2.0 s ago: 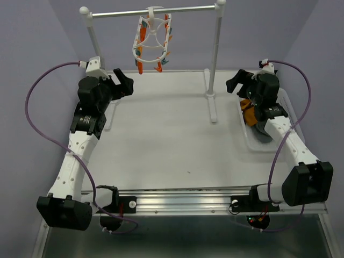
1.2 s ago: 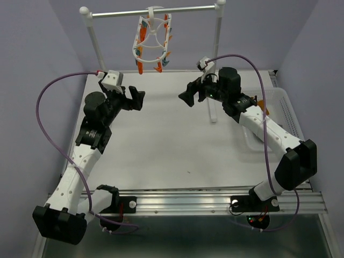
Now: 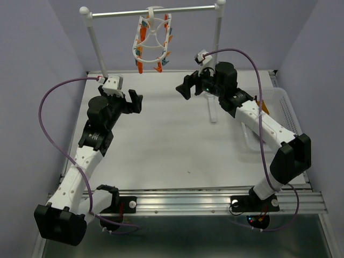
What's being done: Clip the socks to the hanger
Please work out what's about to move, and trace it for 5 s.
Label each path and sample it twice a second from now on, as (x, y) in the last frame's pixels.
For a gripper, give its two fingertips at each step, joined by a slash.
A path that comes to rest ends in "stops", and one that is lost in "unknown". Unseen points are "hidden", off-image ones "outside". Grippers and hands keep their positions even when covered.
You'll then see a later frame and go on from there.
orange sock with striped cuff: (255, 112) (255, 112) (255, 112) (255, 112) (255, 112) (255, 112) (250, 108) (235, 97) (219, 85) (210, 78) (202, 77)
robot's left gripper: (123, 92)/(142, 95) (123, 96)/(142, 99) (127, 96)/(145, 99) (129, 97)/(147, 101) (128, 97)/(146, 100) (128, 97)/(146, 100) (129, 98)/(147, 100) (139, 99)/(155, 104) (160, 100)/(172, 101) (186, 102)/(192, 94) (192, 103)/(193, 90)
robot's right gripper: (175, 88)/(188, 77) (181, 89)/(197, 83) (244, 91)/(261, 99) (259, 103)/(273, 112) (261, 105)/(269, 110) (258, 106)/(265, 110) (272, 99)/(272, 99) (253, 87)/(253, 87) (232, 68)/(232, 68) (218, 64)/(218, 64) (207, 64)/(207, 64)

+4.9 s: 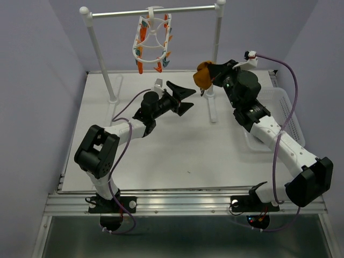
orange sock with striped cuff: (203, 77) (195, 81) (195, 82) (194, 82) (196, 79) (195, 79) (193, 85) (188, 99) (185, 106) (176, 124) (176, 126)
robot's left gripper: (192, 103)/(195, 91) (193, 106)/(192, 91) (193, 108)/(192, 92) (189, 107)/(191, 93) (186, 102)/(200, 104) (185, 87)/(201, 91) (189, 89)/(190, 89) (178, 81)/(178, 81) (176, 85)/(176, 85) (178, 105)/(178, 105) (180, 108)/(180, 108)
robot's right gripper: (210, 64)/(210, 64) (202, 68)/(202, 68) (199, 74)/(199, 74) (201, 70)/(201, 70) (203, 65)/(203, 65) (199, 68)/(199, 68) (199, 65)/(199, 65) (200, 73)/(217, 69) (203, 76)/(218, 69) (195, 99)/(194, 89) (189, 104)/(186, 98)

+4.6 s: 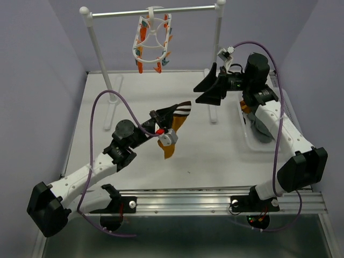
orange sock with striped cuff: (174, 128) (177, 125) (179, 122) (180, 127) (184, 122) (192, 110) (191, 113) (189, 117) (186, 112) (182, 112) (165, 106)
robot's left gripper: (178, 106)/(178, 106) (181, 108)/(181, 108) (182, 106)/(182, 106) (182, 103)/(182, 103) (173, 89)/(188, 107) (165, 104)/(180, 117) (171, 96)/(183, 110) (177, 97)/(186, 115) (182, 95)/(190, 110) (187, 101)/(187, 101) (175, 100)/(175, 100)
robot's right gripper: (196, 101)/(193, 91) (188, 105)/(184, 100) (185, 105)/(183, 102) (182, 106)/(182, 106) (183, 98)/(183, 98) (190, 91)/(190, 91) (189, 97)/(189, 97) (188, 95)/(188, 95) (186, 96)/(186, 96) (184, 96)/(184, 96) (183, 100)/(188, 85)

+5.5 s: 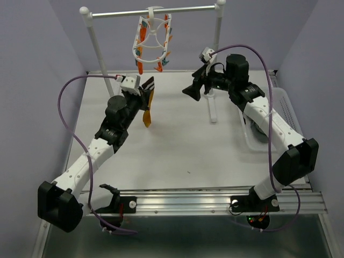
orange sock with striped cuff: (148, 101) (147, 96) (146, 92) (147, 91) stops
robot's left gripper: (149, 90)/(149, 90) (140, 75)/(140, 75) (143, 76)/(143, 76) (144, 75)/(144, 75) (144, 75)/(144, 75) stops
robot's right gripper: (181, 91)/(190, 76) (155, 95)/(165, 78) (149, 81)/(162, 66) (148, 75)/(161, 61) (146, 71)/(158, 59) (149, 78)/(163, 65) (154, 91)/(167, 76) (151, 93)/(161, 73) (147, 86)/(156, 66) (146, 81)/(158, 63) (147, 79)/(159, 61)

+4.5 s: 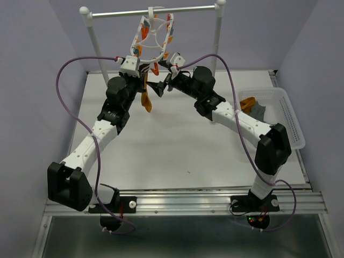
robot's left gripper: (144, 72)/(144, 72) (144, 72)/(144, 72) (144, 72)/(144, 72) (145, 72)/(145, 72) (144, 72)/(144, 72) (145, 73)/(145, 73) (145, 72)/(145, 72) (144, 76)/(144, 76) (144, 79)/(144, 79) stops
robot's right gripper: (146, 81)/(158, 63) (147, 79)/(159, 61) (145, 74)/(158, 55) (144, 73)/(157, 56) (144, 70)/(156, 56) (145, 65)/(157, 54) (149, 62)/(155, 56) (148, 63)/(154, 60) (148, 62)/(153, 59) (149, 67)/(156, 63) (150, 69)/(158, 65)

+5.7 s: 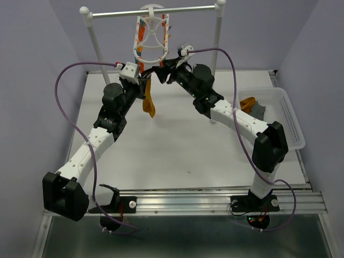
orange sock with striped cuff: (148, 95) (148, 95) (150, 95) (151, 96) (152, 96) (151, 95) (151, 95) (150, 94) (149, 89) (149, 82) (152, 84)
robot's left gripper: (147, 78)/(147, 78) (148, 78)/(148, 78) (149, 78)/(149, 78) (151, 79)/(151, 79) (152, 79)/(152, 79) (151, 78)/(151, 78) (149, 79)/(149, 79) (149, 79)/(149, 79) (146, 71)/(146, 71) (148, 65)/(148, 65) (149, 67)/(149, 67)
robot's right gripper: (153, 66)/(161, 61) (154, 68)/(164, 63) (153, 67)/(164, 61) (152, 67)/(164, 60) (156, 66)/(163, 62) (158, 60)/(159, 60) (157, 60)/(157, 60) (159, 62)/(160, 61) (166, 66)/(170, 64) (171, 75)/(179, 68) (170, 79)/(178, 67)

